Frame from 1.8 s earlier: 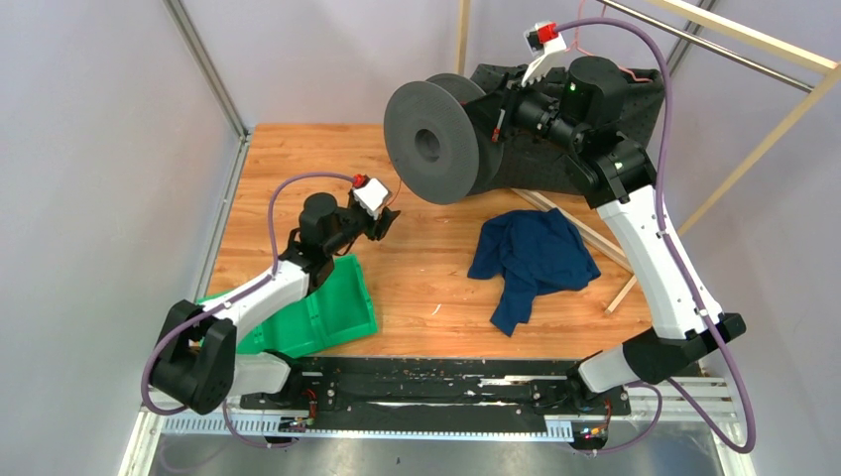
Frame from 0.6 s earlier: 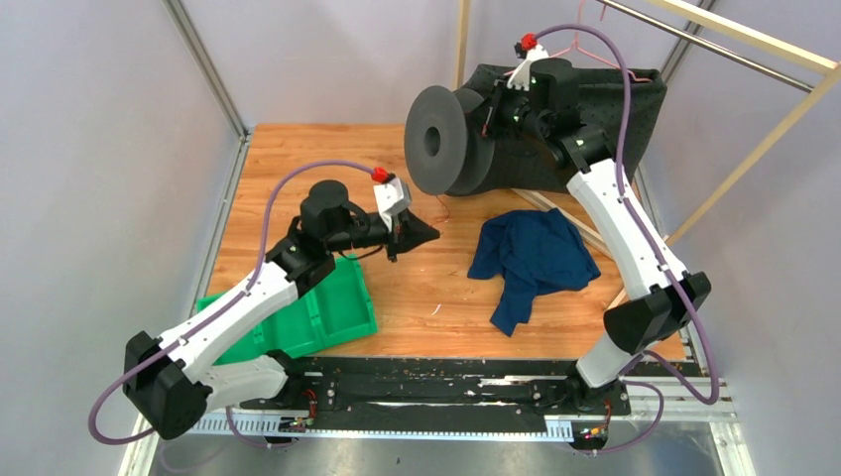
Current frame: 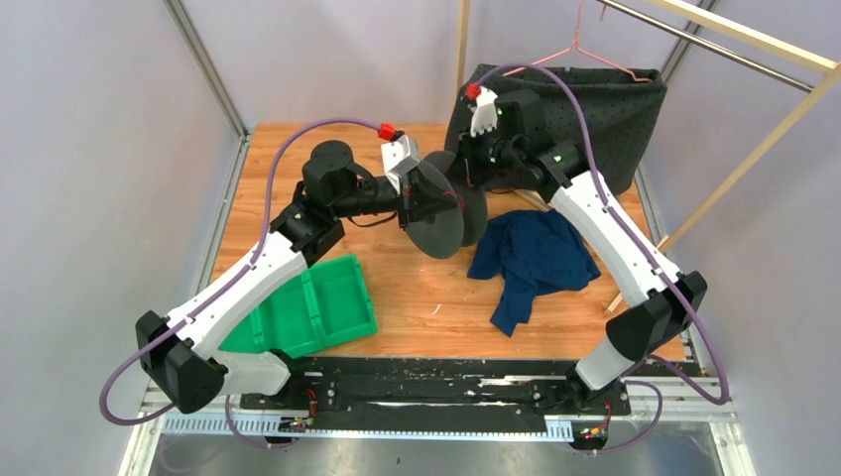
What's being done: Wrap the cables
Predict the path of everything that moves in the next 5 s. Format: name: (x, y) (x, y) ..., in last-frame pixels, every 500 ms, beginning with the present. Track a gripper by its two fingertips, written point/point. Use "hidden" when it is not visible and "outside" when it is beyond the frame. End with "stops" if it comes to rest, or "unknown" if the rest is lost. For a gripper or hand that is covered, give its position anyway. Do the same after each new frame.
dark grey cable spool: (444, 204) (466, 231) (474, 254) (476, 259) (475, 247) (466, 233) (462, 229) (459, 225) (459, 213) (461, 218) (465, 210)
thin red cable: (453, 199) (453, 208) (451, 225) (454, 231) (463, 219) (465, 205) hidden hidden hidden hidden hidden
robot's left gripper: (458, 203)/(458, 203) (448, 208)/(448, 208) (431, 225)/(431, 225) (425, 220)/(425, 220) (422, 225)/(422, 225) (419, 215)/(419, 215) (417, 208)/(417, 208) (415, 207)/(415, 207) (409, 199)/(413, 208) (364, 174)/(385, 202) (337, 145)/(359, 156)
robot's right gripper: (450, 173)/(450, 173) (470, 201)/(470, 201) (470, 219)/(470, 219) (472, 238)/(472, 238) (476, 214)/(476, 213) (473, 195)/(474, 195) (470, 190)/(470, 190) (468, 186)/(468, 186) (469, 183)/(469, 183) (471, 182)/(471, 182) (473, 194)/(473, 194)

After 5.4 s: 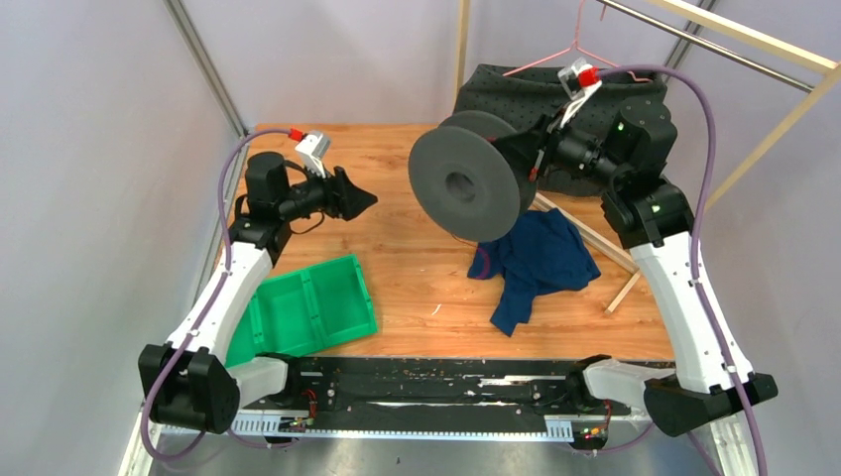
dark grey cable spool: (472, 176) (477, 143) (473, 129) (470, 128) (468, 128) (465, 129) (463, 129) (463, 129) (462, 137) (459, 157) (457, 199)
thin red cable: (482, 255) (495, 122) (476, 133) (462, 150) (460, 150) (458, 150) (456, 152) (455, 155) (455, 175) (455, 207) (452, 185)
robot's left gripper: (361, 190)/(377, 197) (383, 202)/(402, 211) (392, 200)/(410, 213) (380, 191)/(400, 213) (389, 176)/(408, 176) (402, 182)/(419, 178) (407, 190)/(420, 186) (416, 190)/(419, 189) (424, 203)/(424, 203) (438, 210)/(438, 210) (443, 175)/(443, 175)
robot's right gripper: (492, 142)/(492, 142) (498, 107)/(498, 107) (493, 103)/(493, 103) (493, 98)/(493, 98) (489, 99)/(490, 99) (485, 99)/(485, 99) (484, 100)/(485, 100) (483, 99)/(484, 99) (484, 104)/(484, 104) (473, 129)/(474, 129) (462, 172)/(462, 172)

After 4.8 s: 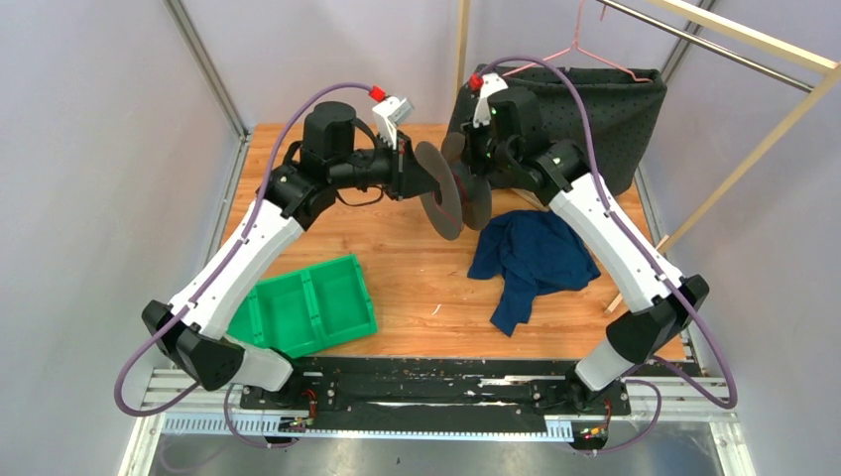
dark grey cable spool: (453, 185) (463, 222) (466, 231) (455, 222) (447, 205) (441, 187) (438, 179) (436, 171) (435, 161) (435, 161) (433, 171)
robot's left gripper: (440, 184)/(440, 184) (438, 167)/(438, 167) (413, 207)/(413, 207) (409, 206)/(409, 206) (401, 196)/(401, 196) (400, 194)/(400, 194) (402, 195)/(402, 195) (412, 197)/(412, 197) (414, 181)/(414, 181) (417, 173)/(417, 173) (413, 188)/(413, 188)
robot's right gripper: (463, 156)/(463, 156) (466, 191)/(466, 191) (471, 197)/(471, 197) (461, 189)/(461, 189) (457, 178)/(457, 178) (456, 165)/(456, 165) (455, 162)/(455, 163) (455, 160)/(455, 160) (456, 154)/(456, 154) (455, 153)/(455, 153) (449, 169)/(449, 169)

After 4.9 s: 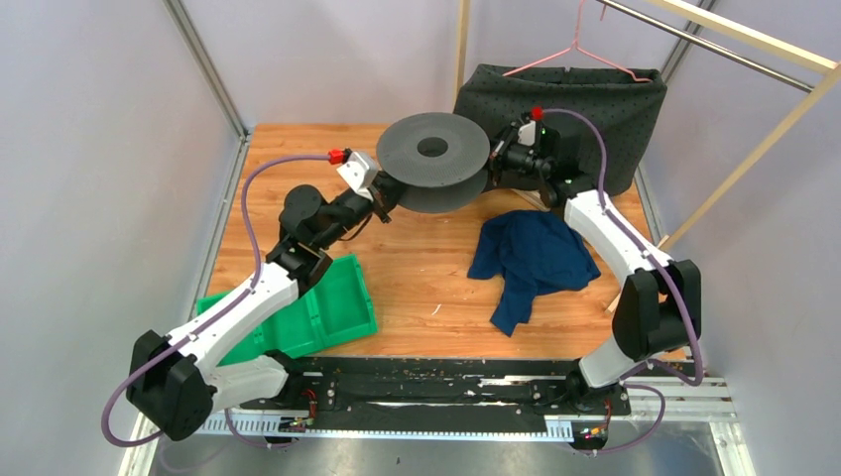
dark grey cable spool: (434, 163) (431, 194) (428, 215) (428, 216) (421, 223) (417, 226) (412, 225) (397, 229) (390, 232) stops
robot's left gripper: (416, 174)/(416, 174) (409, 217)/(409, 217) (408, 231)/(408, 231) (411, 235)/(414, 237) (405, 214)/(412, 219) (389, 212)/(397, 217) (387, 211)/(395, 216) (384, 210)/(393, 214) (374, 190)/(388, 196) (348, 166)/(366, 167) (334, 181)/(353, 178)
robot's right gripper: (452, 158)/(452, 158) (445, 200)/(445, 200) (445, 211)/(445, 211) (449, 215)/(449, 215) (442, 217)/(442, 217) (435, 219)/(438, 223) (432, 220)/(445, 230) (439, 226)/(463, 237) (455, 226)/(483, 233) (498, 208)/(534, 208) (531, 208)/(570, 207)

